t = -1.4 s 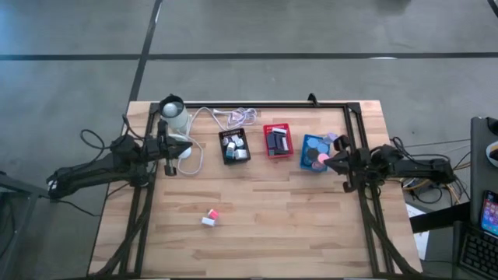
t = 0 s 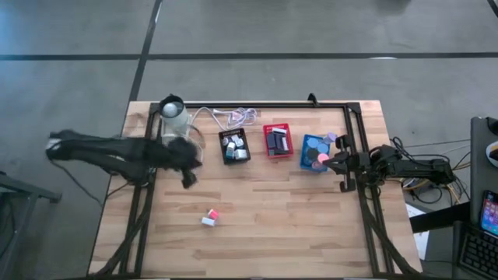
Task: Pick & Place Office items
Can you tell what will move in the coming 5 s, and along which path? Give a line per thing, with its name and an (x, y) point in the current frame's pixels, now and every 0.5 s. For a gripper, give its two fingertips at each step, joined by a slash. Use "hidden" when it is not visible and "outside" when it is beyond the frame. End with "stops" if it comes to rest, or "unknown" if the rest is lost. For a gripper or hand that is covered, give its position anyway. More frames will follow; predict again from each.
pink and white charger: (213, 214) hidden hidden hidden hidden hidden hidden hidden (218, 197) (207, 181) (200, 175)
robot's left gripper: (201, 162)/(201, 162) (216, 187)/(217, 189) (217, 202)/(221, 213) (212, 209)/(218, 223) (213, 210)/(218, 223) (213, 209)/(219, 222) (215, 210)/(218, 218) (217, 209)/(219, 217) (225, 197)/(223, 207) (206, 174)/(203, 185) (199, 165)/(197, 175)

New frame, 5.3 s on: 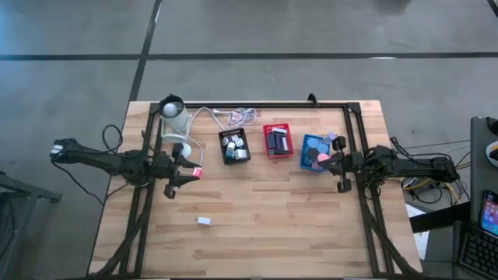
pink and white charger: (198, 173) (194, 160) (191, 152) hidden hidden hidden hidden hidden (229, 150) stops
robot's left gripper: (197, 165)/(196, 175) (197, 163)/(196, 172) (196, 134)/(199, 142) (221, 127)/(226, 135) (231, 141)/(234, 148) (231, 144)/(234, 151) (231, 145)/(234, 153) (232, 142)/(236, 155) (221, 150)/(222, 161) (197, 150)/(197, 150) (193, 155)/(193, 155)

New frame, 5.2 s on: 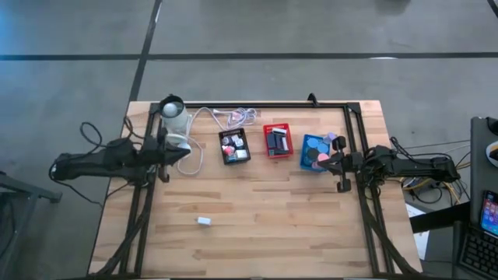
robot's left gripper: (190, 152)/(190, 152) (188, 150)/(188, 150) (190, 155)/(190, 155) (190, 155)/(190, 155) (192, 162)/(192, 162) (192, 164)/(192, 164) (191, 163)/(191, 164) (189, 151)/(189, 153) (207, 152)/(206, 161) (221, 187)/(217, 200) (209, 212)/(205, 227)

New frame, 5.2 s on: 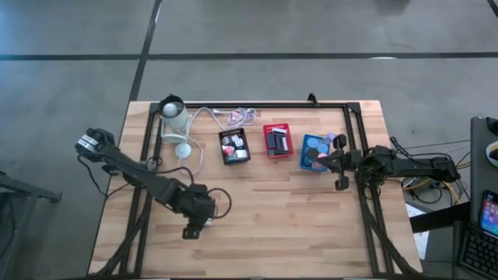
white USB charger: (204, 221) hidden hidden (211, 215) (207, 204) (201, 186) (195, 167) (192, 160) (192, 159) (187, 141) (203, 123)
robot's left gripper: (208, 213)/(204, 228) (210, 220)/(206, 235) (210, 221)/(206, 233) (210, 223)/(208, 228) (208, 194)/(206, 200) (197, 163)/(197, 169) (195, 159)/(195, 165) (194, 159)/(194, 164) (194, 160)/(195, 165) (186, 143)/(187, 149) (202, 121)/(204, 126)

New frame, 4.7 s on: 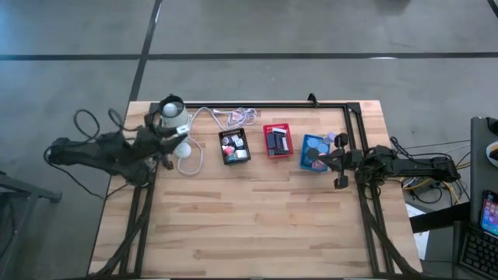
white USB charger: (183, 129) (217, 119) (228, 123) (232, 131) (236, 135) stops
robot's left gripper: (185, 130)/(188, 135) (217, 119)/(219, 124) (233, 127)/(235, 131) (237, 132)/(238, 136) (235, 132)/(238, 138) (233, 127)/(237, 137) (219, 119)/(221, 129) (196, 135)/(196, 135) (194, 147)/(194, 148) (191, 157)/(191, 157) (192, 155)/(192, 155)

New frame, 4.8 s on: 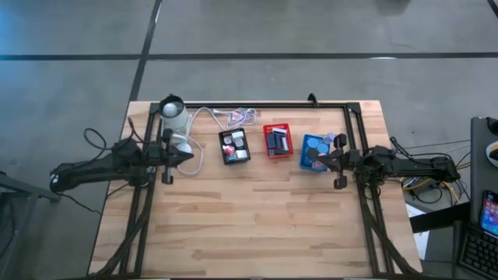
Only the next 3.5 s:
robot's right gripper: (316, 158)/(316, 158) (316, 158)/(316, 158) (316, 158)/(316, 158) (316, 154)/(316, 154) (316, 148)/(316, 148) stops

